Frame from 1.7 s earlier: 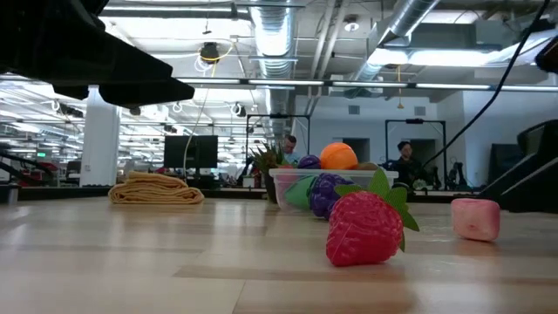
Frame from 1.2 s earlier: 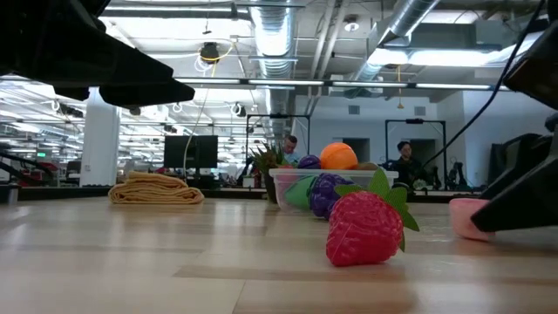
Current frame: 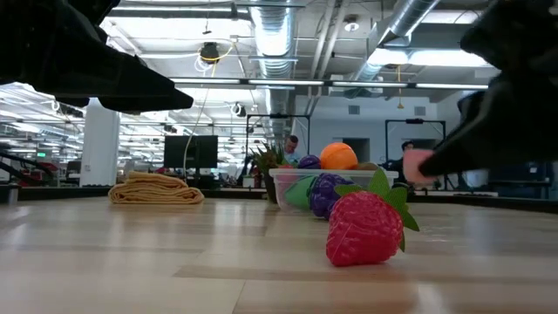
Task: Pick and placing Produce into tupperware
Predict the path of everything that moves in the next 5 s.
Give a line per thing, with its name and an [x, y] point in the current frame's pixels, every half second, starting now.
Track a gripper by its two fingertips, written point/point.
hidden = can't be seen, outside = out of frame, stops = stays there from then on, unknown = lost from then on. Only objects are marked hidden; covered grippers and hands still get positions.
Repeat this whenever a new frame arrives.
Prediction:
pink toy food piece: [419, 167] [387, 136] [368, 135] [330, 124] [292, 130] [281, 148] [281, 158] [282, 161] [283, 163] stops
robot's left gripper: [193, 102]/[175, 91] [193, 103]/[174, 91] [192, 107]/[173, 98] [192, 107]/[175, 99] [192, 108]/[174, 100] [190, 112]/[173, 105] [190, 113]/[173, 108] [190, 113]/[175, 107] [190, 113]/[175, 107] [190, 113]/[175, 107] [187, 121]/[171, 119]
robot's right gripper: [418, 166]/[415, 165] [383, 132]/[384, 129] [371, 143]/[373, 139] [330, 122]/[331, 122] [291, 131]/[294, 131] [279, 152]/[282, 152] [286, 160]/[288, 161] [280, 155]/[285, 157] [299, 93]/[301, 102] [354, 101]/[347, 109] [357, 166]/[351, 161]

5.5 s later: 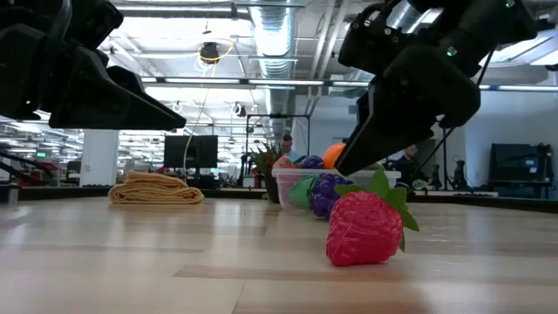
purple toy grapes: [333, 197] [333, 197] [334, 197] [334, 196] [333, 196] [334, 196] [344, 175] [367, 117] [374, 113] [367, 143] [365, 159]
robot's right gripper: [342, 169]/[338, 166] [339, 170]/[337, 168] [337, 200]/[336, 197] [337, 200]/[336, 197] [337, 199]/[336, 196] [339, 200]/[337, 196] [346, 186]/[342, 183] [373, 113]/[369, 114] [371, 111]/[373, 108] [366, 156]/[370, 152] [359, 158]/[362, 156]

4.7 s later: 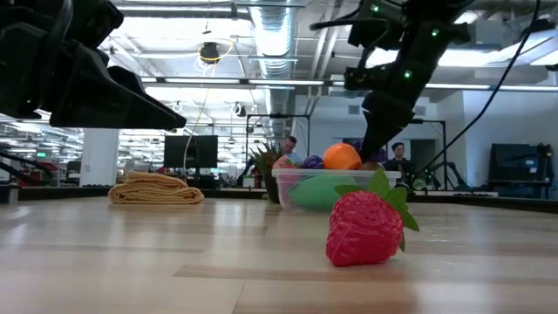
robot's right gripper: [362, 158]/[365, 154] [357, 163]/[360, 161] [358, 167]/[361, 165] [362, 169]/[366, 166] [362, 169]/[366, 166] [361, 164]/[364, 161] [364, 165]/[366, 162] [363, 160]/[365, 158] [362, 148]/[364, 148] [365, 135]/[365, 137] [383, 54]/[364, 76]

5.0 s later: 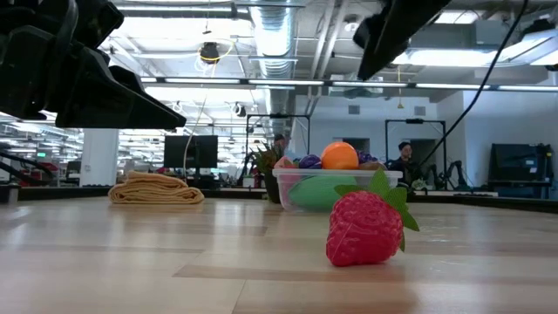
robot's left gripper: [186, 122]/[177, 125] [186, 116]/[187, 119] [196, 107]/[209, 96] [205, 125]/[219, 106] [209, 132]/[224, 122] [217, 135]/[234, 126] [234, 140]/[245, 128] [242, 157]/[230, 132] [318, 188]/[291, 170] [369, 223]/[343, 210] [374, 212]/[349, 204]
robot's right gripper: [383, 54]/[364, 76] outside/[422, 10] [522, 38]/[498, 54] [500, 134]/[494, 137] [466, 147]/[471, 148] [438, 153]/[448, 150] [439, 138]/[448, 134] [441, 138]/[449, 134] [446, 142]/[453, 137] stops

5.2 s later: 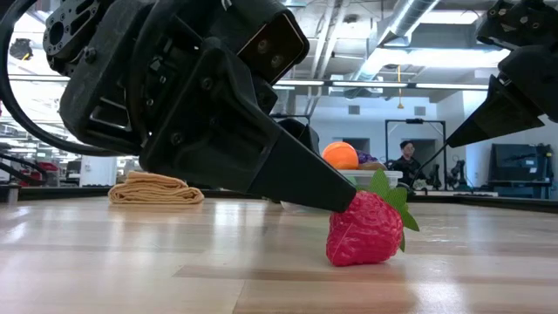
red toy strawberry: [368, 223] [368, 223] [369, 223] [371, 223] [372, 222] [372, 222] [373, 221] [378, 201] [370, 166] [332, 149] [295, 132]
robot's left gripper: [374, 211]/[352, 207] [375, 209]/[354, 204] [392, 239]/[377, 250] [391, 241]/[380, 249] [393, 238]/[384, 243] [402, 220]/[398, 221] [392, 238]/[386, 241] [393, 235]/[391, 239] [378, 158]/[385, 161] [310, 100]/[311, 109] [300, 136]/[300, 141]

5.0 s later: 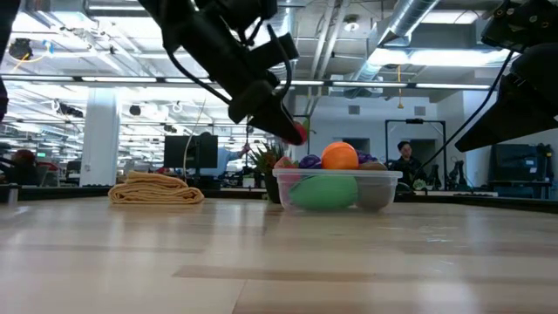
red toy strawberry: [295, 132] [298, 132] [300, 131] [269, 174] [255, 200] [261, 200] stops
robot's left gripper: [300, 136]/[300, 141] [303, 139]/[303, 142] [307, 136]/[307, 139] [307, 135]/[307, 139] [288, 152]/[286, 158] [261, 164]/[257, 167] [255, 182]/[248, 185] [258, 187]/[252, 191] [265, 192]/[260, 197] [269, 204]/[264, 211] [270, 207]/[265, 213]

